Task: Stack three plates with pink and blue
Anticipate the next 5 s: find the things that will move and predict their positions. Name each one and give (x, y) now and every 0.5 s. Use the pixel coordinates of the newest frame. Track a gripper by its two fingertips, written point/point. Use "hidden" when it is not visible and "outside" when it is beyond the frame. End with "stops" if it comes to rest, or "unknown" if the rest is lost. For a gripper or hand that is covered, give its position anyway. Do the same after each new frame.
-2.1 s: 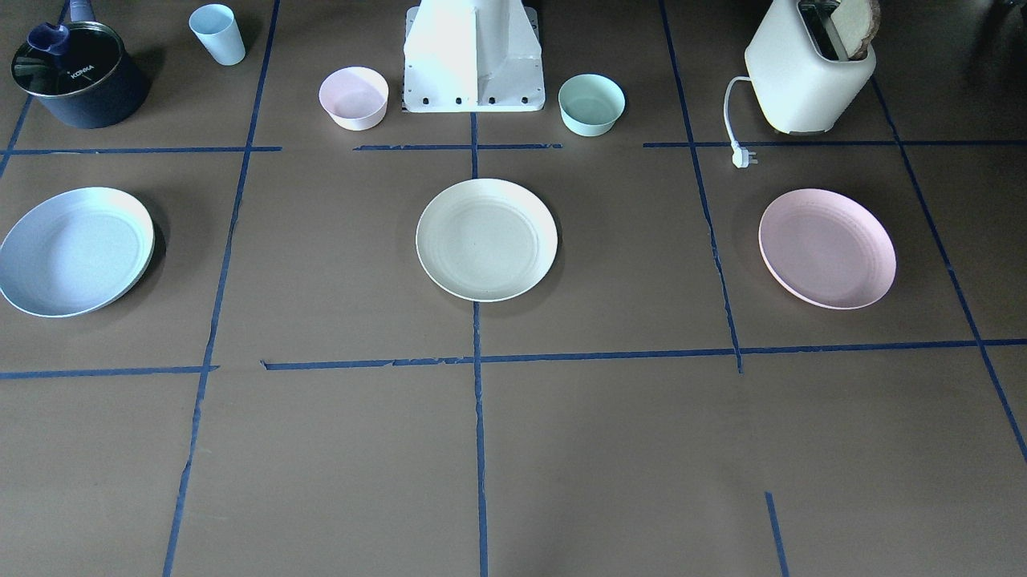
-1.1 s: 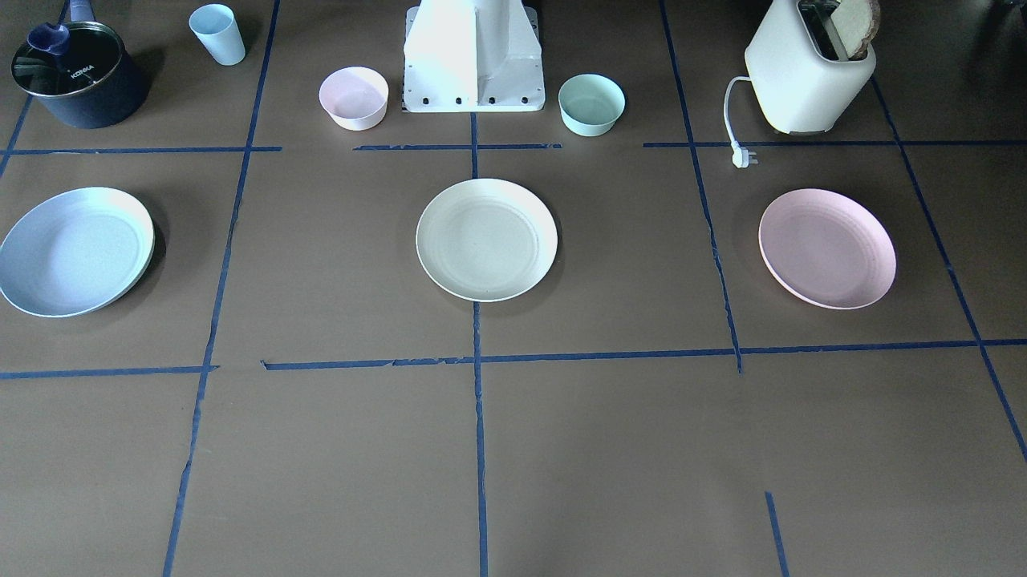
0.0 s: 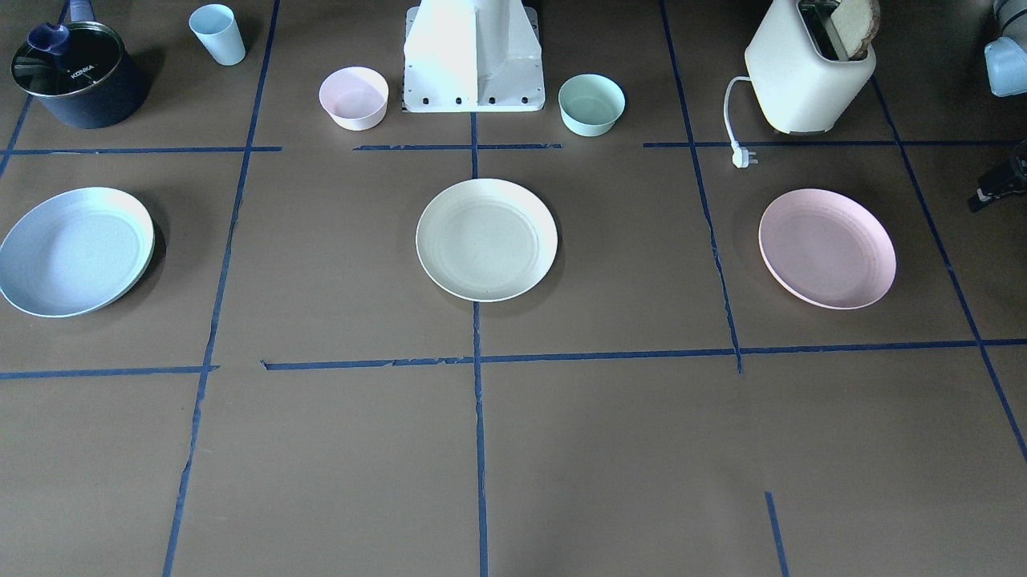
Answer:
pink plate: (826, 248) (826, 248) (826, 248) (824, 250) (804, 259) (772, 264) (665, 249) (557, 235) (480, 227) (482, 234) (483, 237)
robot's left gripper: (1025, 214)/(972, 208) (955, 248)/(908, 246) (927, 255)/(883, 252) (899, 257)/(869, 254) (872, 262)/(868, 261) (769, 254)/(766, 253) (568, 221)/(566, 221) (545, 219)/(543, 219) (545, 218)/(541, 218) (560, 213)/(521, 205) (577, 206)/(528, 194)

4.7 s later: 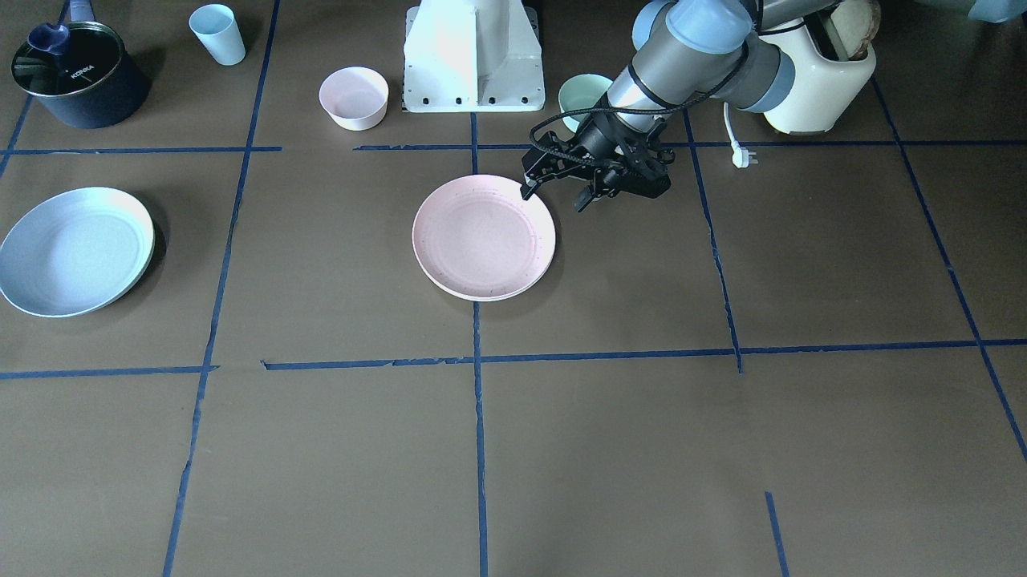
light blue plate: (75, 252) (75, 252) (75, 252) (75, 252) (96, 250) (133, 247) (205, 241) (367, 226) (484, 216) (489, 222) (486, 228)
robot's left gripper: (571, 208)/(522, 196) (578, 206)/(529, 194) (578, 206)/(530, 194) (585, 206)/(537, 194) (645, 202)/(599, 192) (700, 193)/(657, 187) (747, 190)/(705, 189) stops
robot's right gripper: outside outside (10, 255)/outside (28, 257)/outside (32, 259)/(8, 266) (31, 262)/(28, 263) (143, 245)/(140, 246) (348, 224)/(346, 224) (425, 209)/(422, 209) (426, 214)/(424, 214) (422, 217)/(417, 217)

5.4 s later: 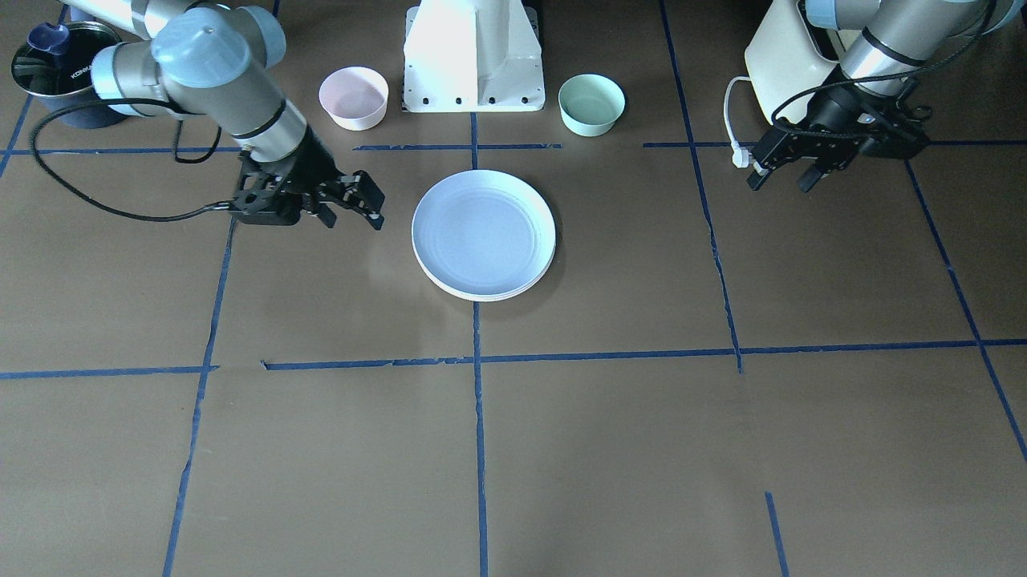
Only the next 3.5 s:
robot's left gripper: (794, 190)/(748, 188) (922, 189)/(869, 180) outside/(1009, 168) outside outside outside outside outside
robot's right gripper: (384, 228)/(343, 228) (187, 255)/(134, 259) outside outside outside outside stops

